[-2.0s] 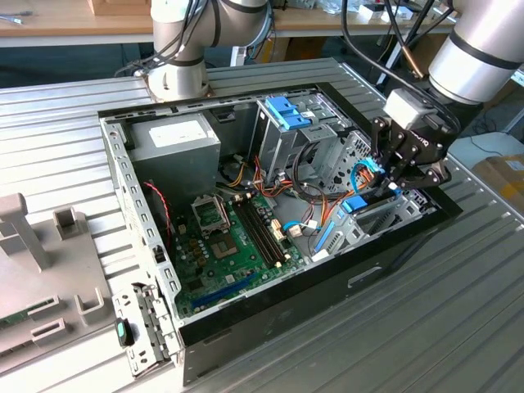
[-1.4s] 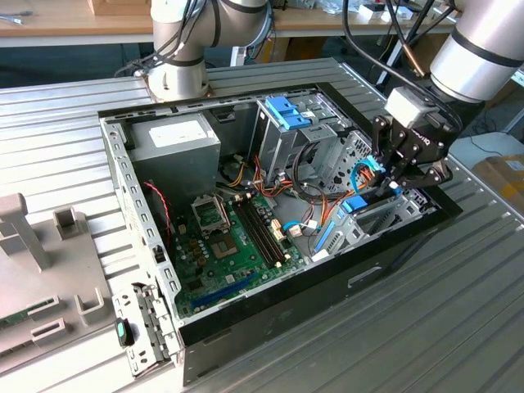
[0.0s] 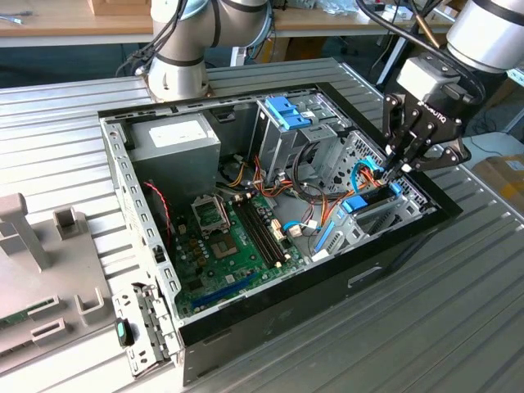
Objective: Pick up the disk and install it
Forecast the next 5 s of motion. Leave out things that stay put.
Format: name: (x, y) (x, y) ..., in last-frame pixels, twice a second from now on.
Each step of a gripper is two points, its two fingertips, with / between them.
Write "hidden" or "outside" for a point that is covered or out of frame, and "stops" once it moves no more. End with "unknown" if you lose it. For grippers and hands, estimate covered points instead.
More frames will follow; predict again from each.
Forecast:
gripper: (390, 168)/(397, 175) (390, 169)/(396, 176) (389, 169)/(396, 176) (390, 168)/(396, 175) (391, 168)/(398, 175) (394, 163)/(401, 170) (395, 163)/(402, 169) (397, 164)/(403, 171) (393, 164)/(400, 171) (386, 157)/(393, 164) (394, 153)/(401, 160)

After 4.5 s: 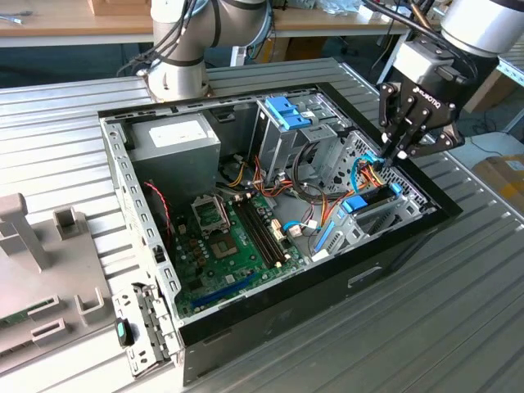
gripper: (386, 157)/(393, 164) (394, 153)/(401, 160) (398, 147)/(405, 154) (398, 147)/(405, 153) (389, 150)/(396, 157) (386, 153)/(393, 160) (386, 154)/(393, 161) (386, 155)/(393, 161) (386, 154)/(393, 162) (384, 154)/(394, 164) (381, 159)/(390, 169)

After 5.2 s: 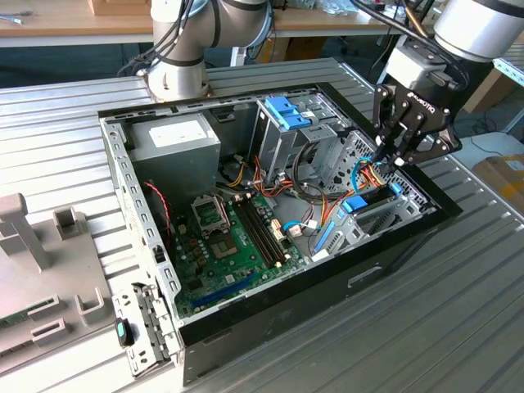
blue SATA data cable: (363, 165) (363, 164) (362, 163) (361, 163) (360, 163) (359, 168) (357, 170) (356, 171) stops
gripper: (380, 160)/(390, 170) (380, 160)/(390, 170) (383, 164)/(386, 167) (383, 164)/(386, 167) (381, 165)/(384, 168) (381, 173)/(384, 176) (379, 176)/(382, 179) (379, 178)/(382, 181) (377, 182)/(380, 185) stops

